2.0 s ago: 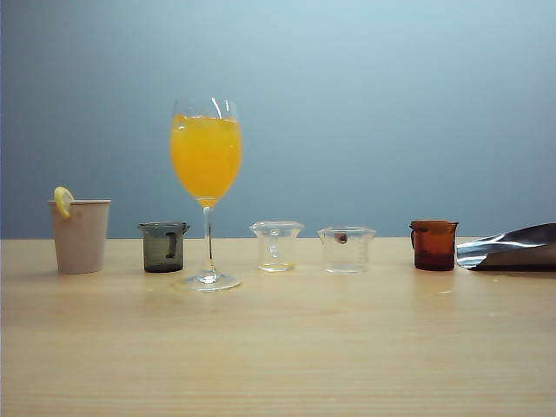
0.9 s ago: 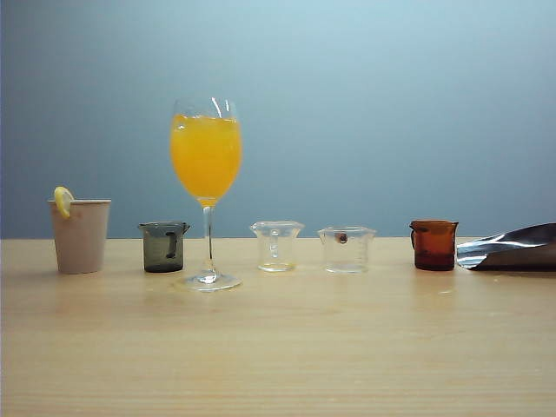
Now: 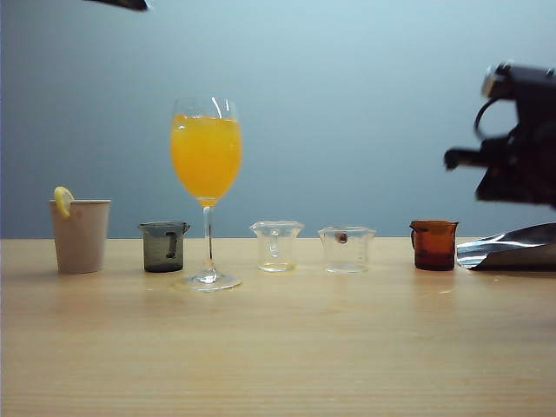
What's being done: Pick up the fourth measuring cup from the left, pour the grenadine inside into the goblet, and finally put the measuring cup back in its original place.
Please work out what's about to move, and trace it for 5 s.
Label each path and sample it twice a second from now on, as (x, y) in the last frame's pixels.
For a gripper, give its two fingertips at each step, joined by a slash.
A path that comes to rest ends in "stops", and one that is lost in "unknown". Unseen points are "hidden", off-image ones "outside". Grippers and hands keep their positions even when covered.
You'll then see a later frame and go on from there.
amber glass measuring cup: (434, 245) (434, 245) (434, 245) (434, 245) (434, 245) (434, 245) (433, 245) (425, 218) (407, 177) (383, 128) (325, 76)
robot's left gripper: (147, 5)/(147, 5) (175, 74)/(175, 74) (180, 84)/(180, 84) (179, 89)/(179, 89) (176, 94)/(176, 94) (172, 101)/(172, 101) (172, 102)/(172, 102) (171, 104)/(171, 104) (178, 88)/(178, 88) (171, 50)/(171, 50) (156, 37)/(156, 37)
robot's right gripper: (480, 194)/(484, 195) (453, 230)/(456, 230) (421, 241)/(482, 243) (404, 247)/(463, 249) (401, 251)/(459, 252) (397, 248)/(453, 249) (410, 249)/(441, 249) (405, 241)/(436, 241) (384, 185)/(414, 186) (358, 134)/(387, 139) (295, 79)/(324, 86)

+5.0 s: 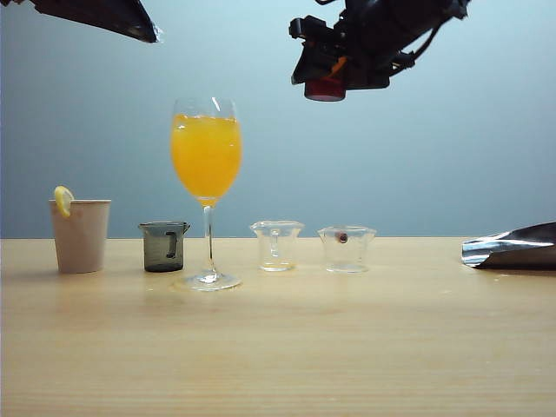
amber glass measuring cup: (325, 76) (301, 68) (273, 73) (270, 70) (266, 67) (257, 46) (256, 62) (252, 61) (247, 60) (245, 58) (242, 52)
robot's left gripper: (156, 37)/(156, 37) (140, 47)/(140, 47) (153, 62)/(153, 62) stops
robot's right gripper: (295, 79)/(324, 86) (266, 70)/(295, 77) (239, 80)/(268, 84) (238, 75)/(267, 78) (235, 75)/(263, 75) (224, 49)/(253, 50) (226, 73)/(251, 66) (227, 77)/(248, 64) (224, 82)/(243, 63) (224, 83)/(240, 62) (222, 77)/(237, 54)

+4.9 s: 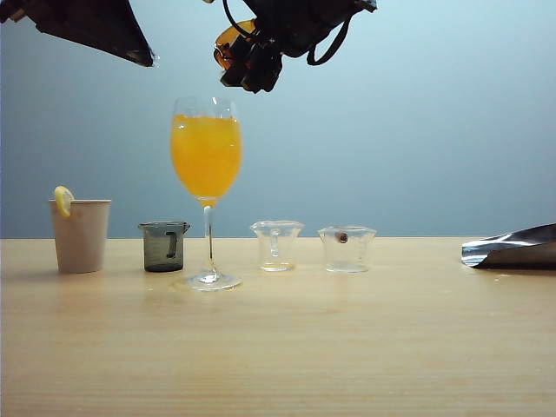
amber glass measuring cup: (243, 53) (238, 49) (231, 54) (229, 50) (225, 46) (220, 41) (219, 37) (218, 37) (217, 37) (216, 36) (215, 32)
robot's right gripper: (223, 79)/(239, 56) (219, 76)/(233, 52) (212, 91)/(223, 64) (213, 82)/(224, 53) (211, 81)/(219, 50) (206, 72)/(214, 40) (209, 73)/(213, 39) (209, 74)/(212, 40) (210, 74)/(209, 38) (210, 71)/(207, 34) (206, 60)/(200, 21)

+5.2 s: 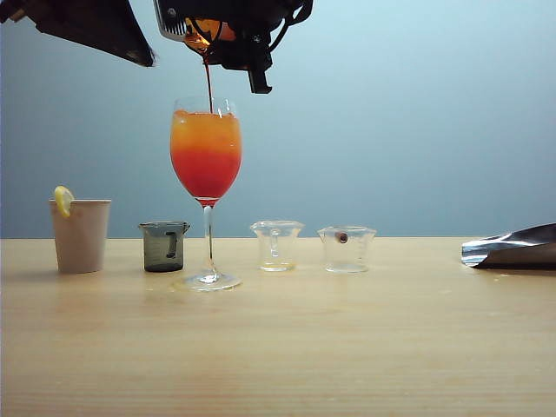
amber glass measuring cup: (214, 30) (215, 30) (216, 32) (216, 33) (212, 30) (215, 34) (282, 71) (367, 106) (411, 164) (419, 223) (417, 246)
robot's right gripper: (206, 60)/(199, 21) (204, 59)/(194, 19) (202, 58)/(189, 18) (200, 57)/(186, 17) (197, 57)/(189, 17) (202, 71)/(212, 41) (255, 51)/(282, 42) (347, 104)/(378, 101) (407, 201)/(440, 200) (394, 227)/(426, 227) (394, 247)/(426, 246)

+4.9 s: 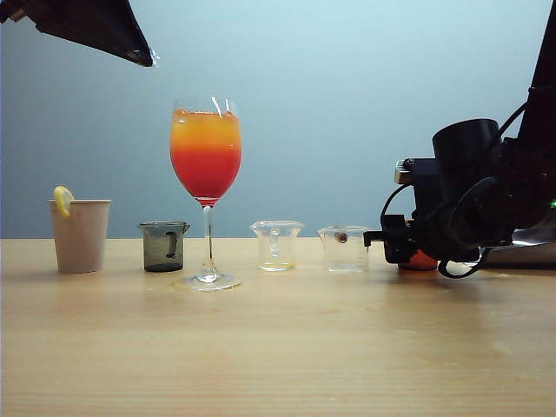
robot's left gripper: (152, 62)/(152, 62) (152, 62)/(152, 62) (154, 59)/(154, 59) (153, 53)/(153, 53) (139, 13)/(139, 13) (125, 3)/(125, 3) outside outside outside (17, 140)/(17, 140) (16, 138)/(16, 138)
robot's right gripper: (394, 247)/(426, 247) (394, 250)/(426, 249) (388, 261)/(438, 258) (389, 248)/(439, 246) (404, 252)/(457, 249) (405, 229)/(458, 228) (449, 188)/(452, 188) (488, 111)/(492, 112) outside outside outside

